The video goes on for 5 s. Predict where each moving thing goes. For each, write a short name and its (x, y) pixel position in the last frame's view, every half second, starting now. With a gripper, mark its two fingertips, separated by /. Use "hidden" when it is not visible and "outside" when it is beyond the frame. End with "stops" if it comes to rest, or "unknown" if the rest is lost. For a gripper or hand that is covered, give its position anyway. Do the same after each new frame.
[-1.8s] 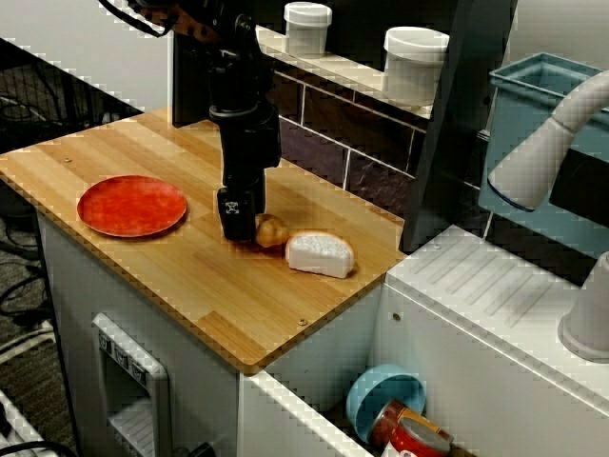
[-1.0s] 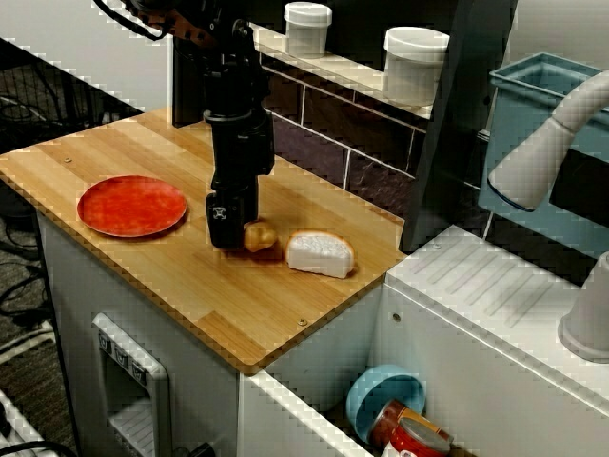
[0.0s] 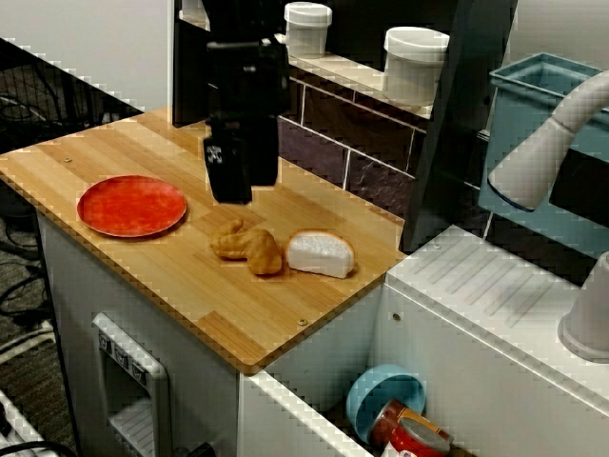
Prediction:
golden toy chicken wing: (247, 247) (247, 247) (247, 247) (247, 247) (247, 247) (245, 247) (248, 241) (241, 219) (207, 176) (153, 139) (122, 142)
black robot gripper: (233, 201)/(263, 183) (259, 228)/(291, 210) (263, 236)/(302, 222) (250, 231)/(293, 221) (245, 237)/(284, 227) (232, 251)/(274, 238) (228, 260)/(264, 245) (221, 239)/(247, 225) (187, 196)/(210, 183) (134, 159)/(155, 147) (103, 163)/(123, 150)

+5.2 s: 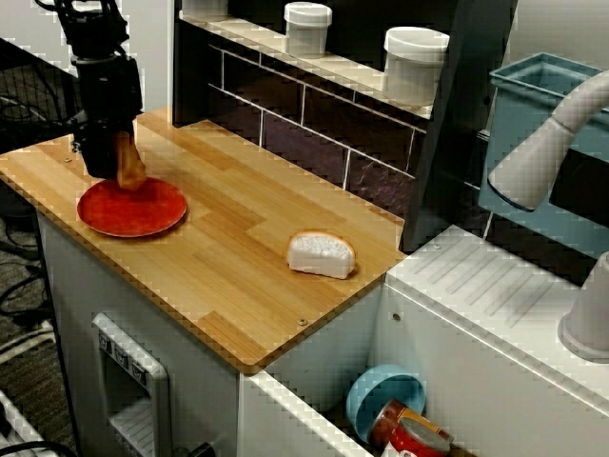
golden toy chicken wing: (123, 157) (140, 167) (148, 161) (147, 174) (148, 195) (150, 217) stops
red plate: (132, 206) (140, 219) stops
black robot gripper: (104, 177)/(125, 164) (120, 187)/(141, 173) (128, 183)/(149, 169) (125, 193)/(148, 179) (122, 203)/(150, 186) (119, 212)/(152, 193) (128, 203)/(160, 184) (174, 204)/(198, 185) (220, 231)/(235, 207) (265, 234)/(271, 208) (297, 250)/(298, 222)

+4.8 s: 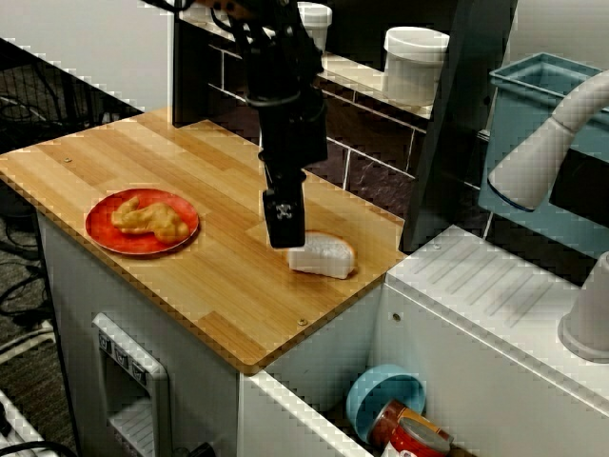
white bread slice: (321, 254) (323, 255) (326, 256) (329, 261) (329, 262) (319, 258) (307, 244) (291, 217) (283, 216) (279, 227) (278, 234)
black robot gripper: (287, 246)/(289, 218) (312, 256)/(311, 228) (331, 263)/(327, 235) (327, 271)/(324, 242) (323, 275)/(322, 247) (309, 272)/(311, 246) (296, 260)/(299, 236) (282, 235)/(286, 212) (272, 238)/(279, 213) (267, 250)/(276, 223) (265, 258)/(275, 229)

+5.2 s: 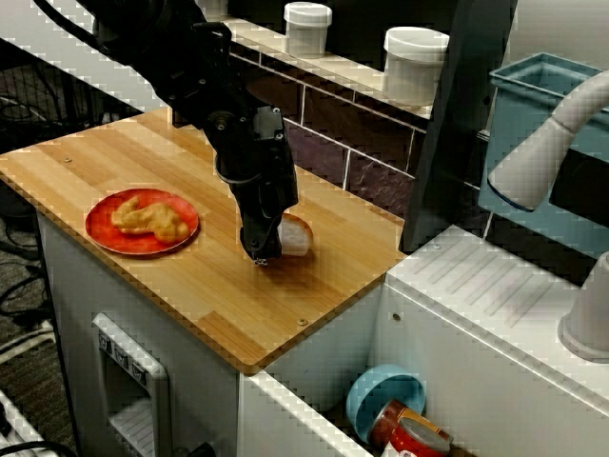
white bread slice: (278, 234) (278, 239) (279, 243) (279, 244) (279, 244) (279, 244) (279, 244) (279, 244) (280, 245) (277, 198) (275, 150)
black robot gripper: (265, 258)/(275, 229) (266, 259)/(275, 230) (267, 260)/(276, 230) (271, 249)/(277, 220) (278, 230)/(280, 203) (279, 242)/(281, 213) (281, 251)/(282, 222) (280, 258)/(282, 232) (280, 261)/(282, 237) (277, 210)/(279, 189) (275, 160)/(276, 142)

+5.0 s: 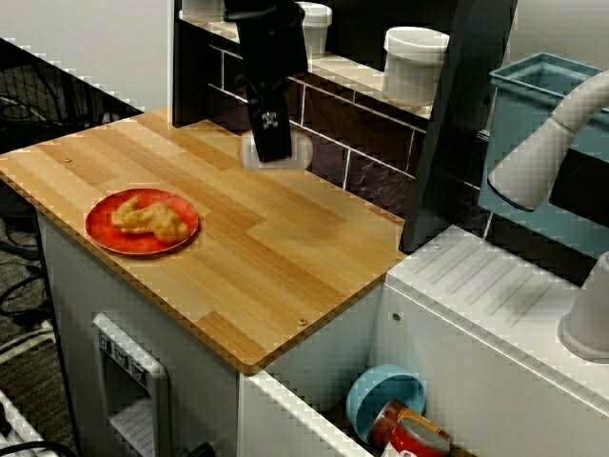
white bread slice: (275, 150) (266, 88) (259, 26) (252, 27) (238, 42) (217, 79) (207, 125) (208, 150) (210, 160) (213, 167) (216, 179)
black robot gripper: (275, 160)/(276, 142) (265, 96)/(267, 81) (257, 31)/(259, 20) (246, 33)/(252, 21) (229, 49)/(239, 36) (208, 89)/(221, 74) (200, 140)/(212, 122) (201, 168)/(213, 146) (205, 181)/(214, 157) (209, 190)/(216, 165) (215, 205)/(219, 178)

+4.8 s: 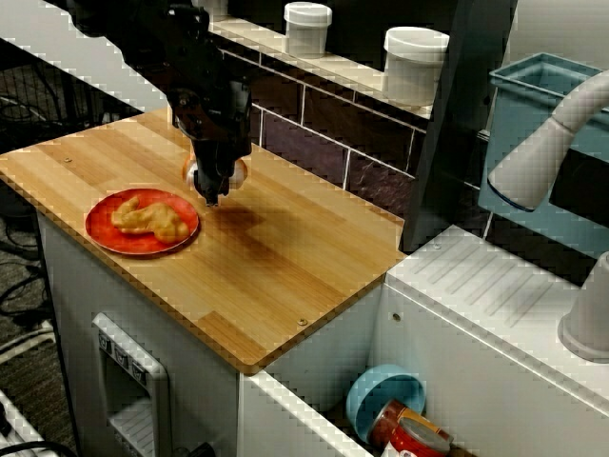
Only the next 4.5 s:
white bread slice: (215, 173) (218, 184) (220, 188) stops
black robot gripper: (212, 198)/(218, 171) (218, 213)/(221, 185) (220, 216)/(224, 189) (223, 219)/(226, 192) (224, 220)/(226, 192) (226, 221)/(229, 190) (227, 222)/(231, 189) (222, 220)/(226, 188) (211, 195)/(220, 171) (215, 184)/(223, 161)

